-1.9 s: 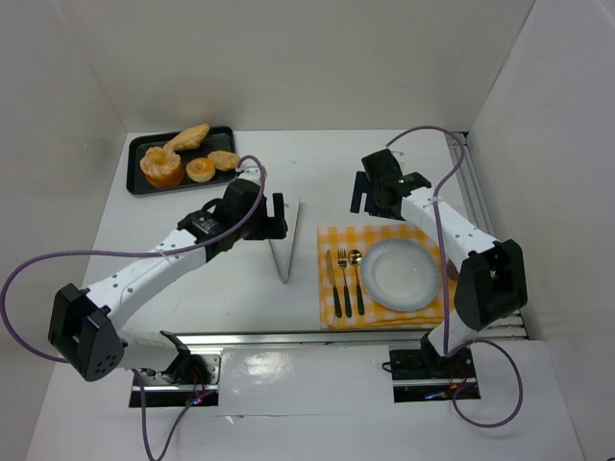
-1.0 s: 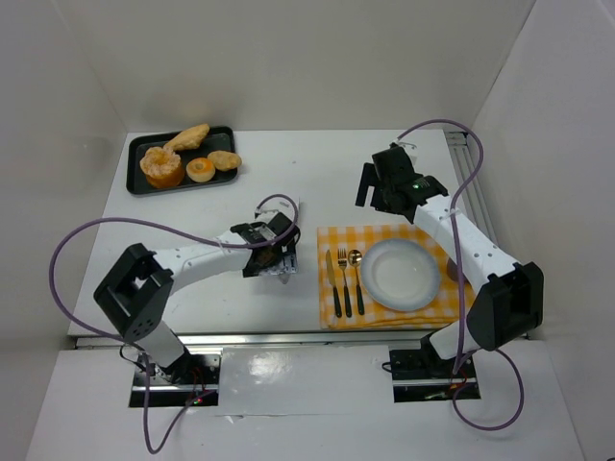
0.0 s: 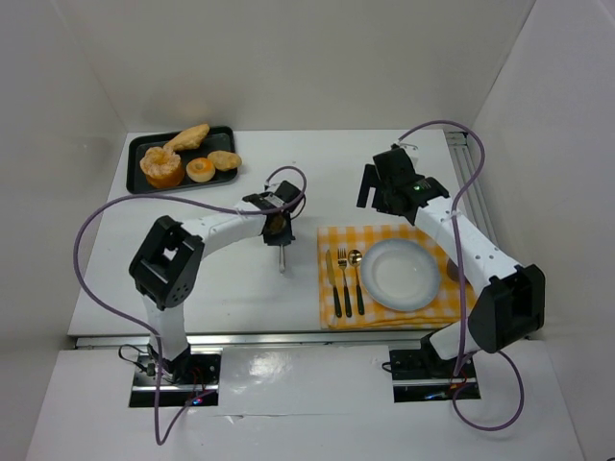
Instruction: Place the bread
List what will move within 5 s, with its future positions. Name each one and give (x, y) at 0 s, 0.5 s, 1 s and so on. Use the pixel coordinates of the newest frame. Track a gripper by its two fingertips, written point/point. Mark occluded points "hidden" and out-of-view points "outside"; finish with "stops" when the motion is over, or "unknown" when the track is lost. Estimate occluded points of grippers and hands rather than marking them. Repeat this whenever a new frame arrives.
metal tongs: (282, 232) (223, 170) (200, 148) (198, 146) (198, 144) (200, 146) (201, 149) (202, 151) (198, 133) (300, 206) (366, 259)
long flat bread: (187, 137) hidden hidden hidden hidden hidden hidden hidden hidden (346, 207) (395, 254)
robot's left gripper: (280, 243)/(283, 243) (225, 170)/(228, 169) (200, 159)/(214, 156) (189, 149)/(203, 146) (190, 146)/(206, 144) (193, 151)/(209, 150) (191, 158)/(207, 157) (196, 155)/(202, 155) (192, 132)/(198, 132) (281, 209)/(287, 210) (353, 270)/(358, 273)
robot's right gripper: (366, 201)/(399, 208) (367, 189)/(402, 196) (368, 188)/(402, 195) (366, 191)/(399, 197) (363, 189)/(397, 194) (361, 191)/(394, 196) (354, 190)/(387, 195) (352, 190)/(384, 195) (351, 185)/(384, 190) (394, 138)/(433, 149) (412, 138)/(452, 151)

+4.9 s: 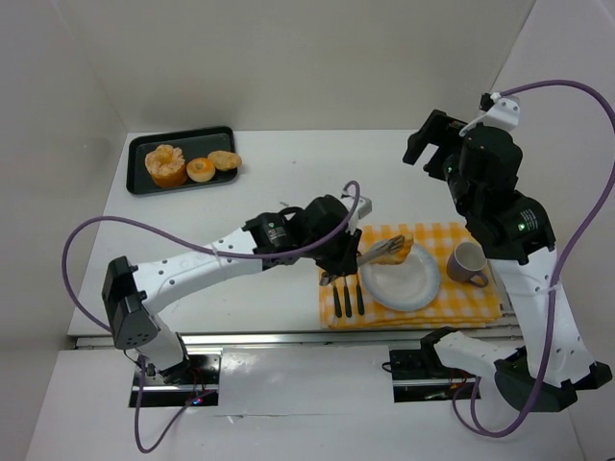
metal tongs: (363, 259) (378, 258) (379, 258) (306, 243) (237, 192) (226, 167) (231, 168) (228, 163) (229, 154) (284, 196) (344, 237)
long flat bread: (394, 251) (398, 268) (401, 279) stops
ridged oval bread roll: (224, 160) (224, 160) (224, 160) (224, 160) (224, 160) hidden hidden hidden (248, 125) (328, 176) (405, 228)
robot's left gripper: (350, 266)/(356, 269) (361, 269)/(376, 280) (358, 263)/(371, 274) (287, 248)/(300, 254) (205, 199)/(218, 193) (223, 170)/(240, 165) (227, 178)/(244, 176) (227, 176)/(237, 175) (213, 144)/(223, 143) (269, 202)/(276, 203) (329, 249)/(332, 250)
robot's right gripper: (412, 136)/(453, 150) (410, 141)/(450, 154) (405, 144)/(445, 156) (398, 151)/(438, 162) (394, 158)/(433, 167) (391, 159)/(429, 168) (389, 159)/(427, 168) (386, 160)/(424, 168) (382, 158)/(420, 166) (388, 152)/(426, 161) (402, 142)/(441, 154)

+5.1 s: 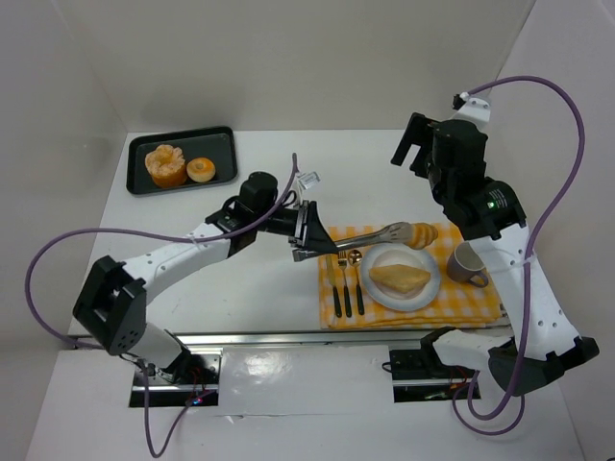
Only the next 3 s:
metal tongs: (354, 241) (353, 255) (347, 250) (336, 225) (275, 224) (258, 234) (258, 234)
ridged oval bread roll: (414, 235) (406, 257) (402, 252) stops
robot's left gripper: (335, 250)/(338, 250) (338, 261)/(342, 260) (326, 260)/(337, 259) (316, 230)/(328, 233) (260, 229)/(275, 232) (241, 243)/(268, 247) (229, 197)/(260, 194)
robot's right gripper: (402, 143)/(442, 155) (403, 144)/(443, 156) (402, 146)/(442, 157) (401, 146)/(441, 157) (400, 148)/(439, 159) (398, 152)/(437, 163) (372, 175)/(408, 180)

